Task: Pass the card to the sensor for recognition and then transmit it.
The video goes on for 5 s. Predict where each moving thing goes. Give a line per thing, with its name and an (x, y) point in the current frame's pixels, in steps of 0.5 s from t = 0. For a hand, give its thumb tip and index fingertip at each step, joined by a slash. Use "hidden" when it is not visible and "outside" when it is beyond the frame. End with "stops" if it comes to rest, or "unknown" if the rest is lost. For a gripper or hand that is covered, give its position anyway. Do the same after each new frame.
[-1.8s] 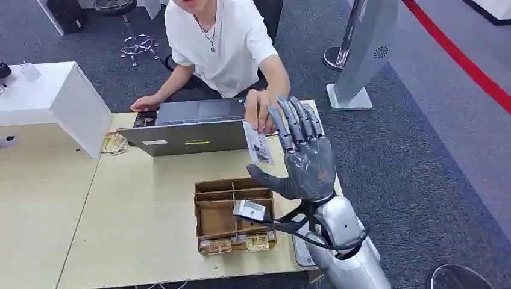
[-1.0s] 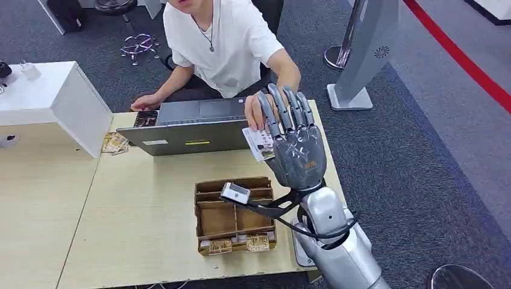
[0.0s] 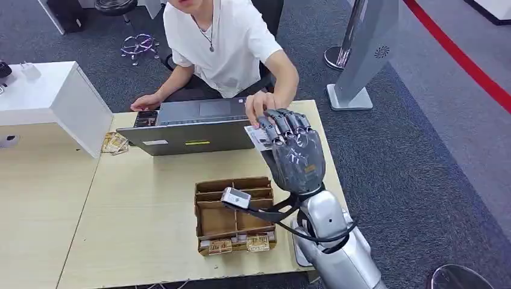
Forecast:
white ID card: (262, 138) (270, 137) (284, 152) (297, 168) (308, 184) (310, 196) (311, 208) (312, 216) (321, 221) (323, 228) (316, 234)
robot hand: (263, 150)/(259, 119) (263, 140)/(267, 133) (278, 155)/(282, 148) (293, 170)/(297, 162) (305, 184)/(311, 176) (307, 196)/(316, 188) (309, 208)/(321, 200) (310, 217)/(324, 208) (316, 221)/(332, 213) (319, 228)/(334, 219) (313, 235)/(326, 222)
human hand on the right: (252, 121)/(255, 127) (258, 120)/(263, 129) (251, 107)/(253, 114) (244, 94)/(243, 100) (238, 84)/(235, 89) stops

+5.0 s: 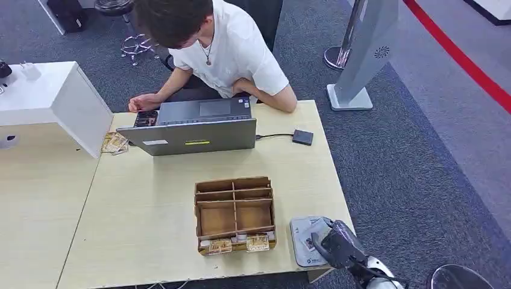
white ID card: (316, 234) (318, 229) (323, 222) (331, 209) (336, 185) (318, 163) (290, 149) (271, 139) (202, 81) hidden hidden
robot hand: (313, 235)/(326, 222) (316, 231)/(324, 215) (319, 224)/(326, 209) (328, 211)/(335, 198) (332, 186)/(340, 175) (314, 165)/(319, 154) (287, 156)/(291, 139) (279, 166)/(295, 122) (264, 188)/(283, 130) (252, 214)/(257, 154) (245, 225)/(241, 171)
human hand on the right: (237, 83)/(234, 89) (238, 83)/(235, 89) (231, 81)/(228, 89) (219, 72)/(216, 76) (249, 89)/(254, 83) (300, 136)/(314, 138) (278, 146)/(280, 158) (270, 131)/(262, 137) (209, 77)/(205, 81) (213, 75)/(211, 84) (216, 76)/(216, 87)

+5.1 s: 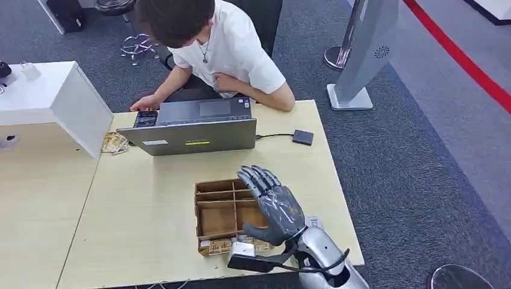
white ID card: hidden hidden hidden hidden hidden hidden hidden hidden hidden (287, 126) (273, 142)
yellow card: hidden hidden hidden hidden hidden hidden hidden (254, 197) (252, 193) (249, 184) (251, 170)
robot hand: (244, 227)/(239, 173) (247, 224)/(238, 173) (249, 220)/(239, 174) (251, 216)/(241, 176) (253, 212)/(247, 184) (254, 208)/(251, 189) (255, 204)/(253, 190) (256, 200)/(254, 191) (255, 196)/(255, 186) (253, 191)/(254, 181) (253, 178)/(255, 168)
human hand on the left: (143, 109)/(132, 109) (147, 109)/(134, 110) (146, 109)/(133, 110) (144, 109)/(131, 110) (140, 106)/(130, 110) (138, 105)/(130, 111) (141, 106)/(141, 114) (141, 106)/(142, 116) (141, 107)/(135, 117) (141, 106)/(135, 114) (141, 105)/(135, 113)
human hand on the right: (216, 76)/(216, 87) (215, 79)/(216, 90) (217, 81)/(216, 92) (218, 83)/(217, 93) (219, 83)/(218, 94) (219, 83)/(218, 94) (220, 83)/(219, 94) (220, 82)/(220, 93) (210, 73)/(208, 83) (263, 105)/(258, 110) (273, 135)/(268, 139)

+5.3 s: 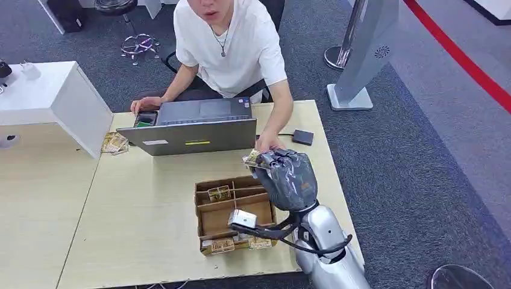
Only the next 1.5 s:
yellow card: (254, 160) (258, 137) (263, 73) hidden
robot hand: (254, 168)/(258, 158) (255, 173)/(261, 141) (246, 184)/(270, 131) (264, 188)/(282, 133)
human hand on the right: (262, 152)/(258, 156) (265, 131)/(262, 133) (248, 77)/(247, 72) (204, 74)/(201, 81)

